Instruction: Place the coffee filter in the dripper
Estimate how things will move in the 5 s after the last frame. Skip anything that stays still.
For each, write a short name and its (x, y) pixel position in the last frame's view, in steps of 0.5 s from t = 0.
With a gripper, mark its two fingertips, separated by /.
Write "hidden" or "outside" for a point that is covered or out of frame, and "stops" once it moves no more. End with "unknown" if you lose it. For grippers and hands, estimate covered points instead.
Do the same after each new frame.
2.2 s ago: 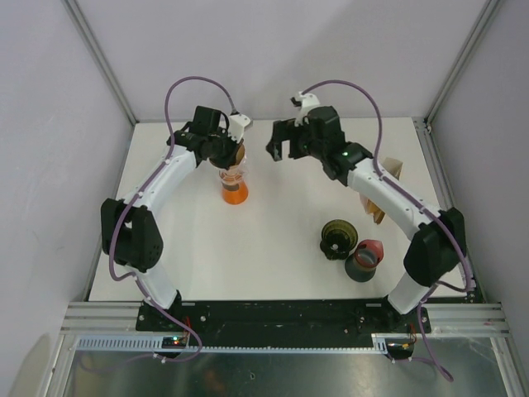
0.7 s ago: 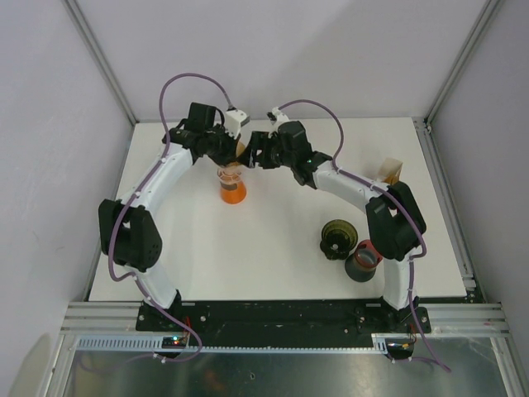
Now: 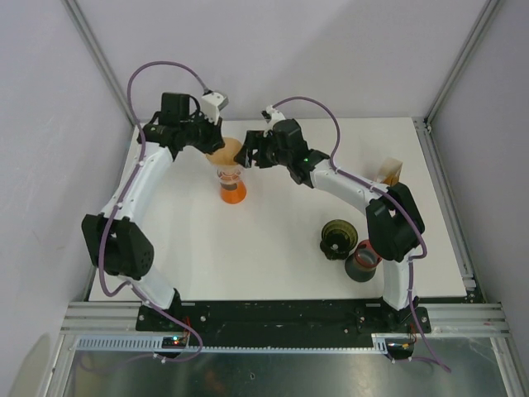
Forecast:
grey carafe with red rim: (364, 261) (364, 261) (364, 261) (364, 261) (364, 261) (364, 261) (364, 261) (359, 265) (346, 275) (315, 261) (296, 224)
robot's left gripper: (223, 144)/(224, 144) (213, 149)/(214, 150) (212, 149)/(215, 151) (202, 138)/(218, 148) (202, 142)/(220, 155) (204, 150)/(221, 163) stops
robot's right gripper: (236, 159)/(253, 157) (235, 156)/(252, 154) (237, 150)/(257, 146) (281, 130)/(304, 125) (328, 162)/(357, 155) (356, 230)/(374, 205) (367, 254)/(377, 230) (363, 256)/(368, 241) (350, 261)/(350, 259) (315, 249)/(315, 248) (298, 207)/(299, 205)

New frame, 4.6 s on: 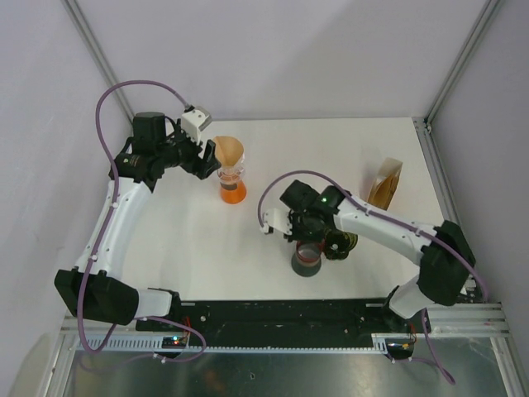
grey carafe with red rim: (308, 256) (293, 215) stops
dark green dripper: (338, 239) (338, 239) (338, 239) (338, 239) (338, 239) (338, 239) (338, 239) (324, 234) (305, 228) (286, 221) (286, 207)
robot's right gripper: (309, 239)/(309, 238) (296, 203)/(298, 197) (289, 205)/(293, 183) (292, 174)/(310, 146) (325, 209)/(339, 181) (341, 226)/(349, 205) (340, 226)/(341, 220) (329, 233)/(329, 233) (308, 243)/(308, 242) (291, 225)/(291, 225) (304, 187)/(304, 187)

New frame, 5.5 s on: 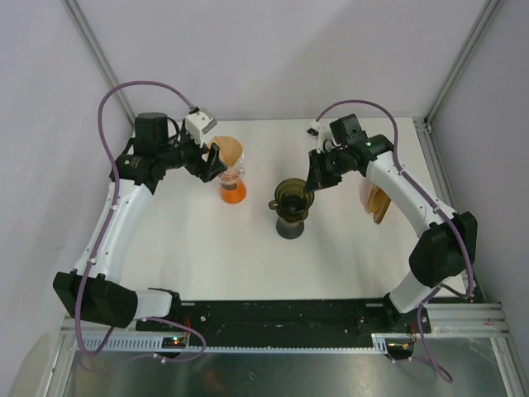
brown paper coffee filter: (380, 194) (380, 194) (380, 194) (380, 194) (380, 194) (380, 194) (380, 194) (380, 193) (386, 189) (366, 150) (348, 120)
robot's left gripper: (211, 151)/(227, 167) (211, 151)/(227, 167) (211, 152)/(227, 167) (211, 153)/(227, 168) (211, 153)/(227, 169) (211, 155)/(227, 170) (211, 155)/(227, 170) (211, 155)/(227, 170) (211, 155)/(227, 170) (262, 138)/(277, 164) (326, 137)/(339, 170)
robot's right gripper: (306, 191)/(306, 191) (302, 187)/(303, 187) (295, 183)/(305, 181) (365, 146)/(377, 147) (389, 172)/(400, 177) (385, 174)/(394, 179) (383, 178)/(390, 181) (382, 182)/(382, 182) (390, 166)/(390, 166) (374, 138)/(374, 138) (352, 121)/(352, 121)

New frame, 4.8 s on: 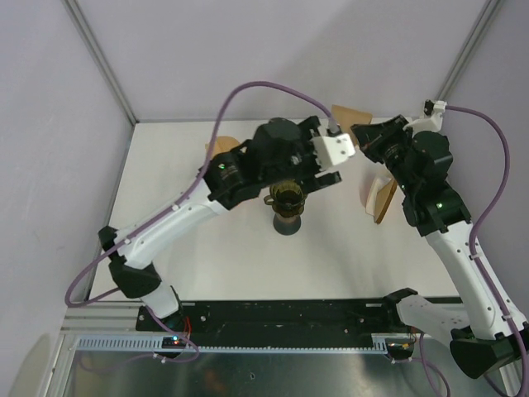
brown paper coffee filter: (351, 122) (342, 115) (337, 117) (329, 127) (313, 142) (311, 148) (309, 145) (307, 142) (308, 144) (308, 154) (298, 170)
robot's left gripper: (315, 138)/(329, 171) (330, 128)/(340, 151) (331, 132)/(333, 138) (329, 142)/(329, 142) (304, 142)/(304, 142) (304, 149)/(304, 149) (299, 145)/(299, 145) (292, 140)/(292, 140) (295, 146)/(295, 146) (274, 148)/(293, 159) (250, 146)/(270, 160)
robot's right gripper: (355, 125)/(355, 125) (347, 119)/(347, 119) (342, 122)/(342, 122) (341, 122)/(346, 126) (317, 141)/(328, 141) (312, 145)/(325, 146) (312, 147)/(328, 147) (315, 147)/(330, 147) (314, 145)/(323, 146) (324, 142)/(324, 142) (295, 171)/(295, 171)

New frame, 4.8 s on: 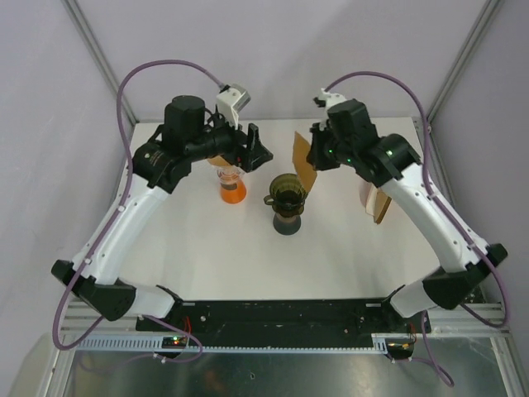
brown paper coffee filter: (304, 163) (289, 183) (287, 184) (287, 185) (286, 185) (285, 185) (291, 188) (286, 186) (286, 185) stops
robot's left gripper: (253, 141)/(273, 155) (254, 157)/(272, 168) (266, 164)/(277, 170) (267, 169)/(276, 174) (265, 168)/(278, 175) (244, 148)/(260, 155) (223, 137)/(242, 144) (226, 137)/(244, 145) (230, 144)/(246, 151) (256, 183)/(269, 187) (263, 185)/(270, 187)
robot's right gripper: (308, 159)/(308, 159) (293, 180)/(293, 180) (294, 180)/(294, 180) (293, 180)/(301, 178) (292, 167)/(304, 163) (283, 175)/(283, 175) (290, 185)/(290, 185) (285, 196)/(285, 196) stops

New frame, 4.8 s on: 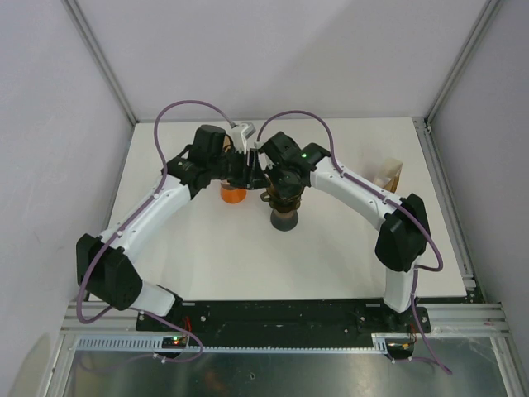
robot's left gripper: (261, 182)/(270, 184) (266, 186)/(270, 187) (265, 184)/(270, 185) (261, 181)/(272, 184) (257, 176)/(272, 181) (255, 174)/(270, 179) (254, 180)/(268, 185) (253, 177)/(269, 184) (253, 169)/(270, 176) (254, 170)/(271, 178) (253, 165)/(271, 174)
robot's right gripper: (284, 195)/(284, 195) (283, 193)/(283, 193) (287, 177)/(289, 175) (294, 176)/(300, 173) (297, 171)/(305, 167) (299, 174)/(313, 169) (294, 183)/(307, 178) (293, 183)/(307, 177) (294, 181)/(307, 176) (294, 178)/(308, 172) (293, 169)/(308, 163)

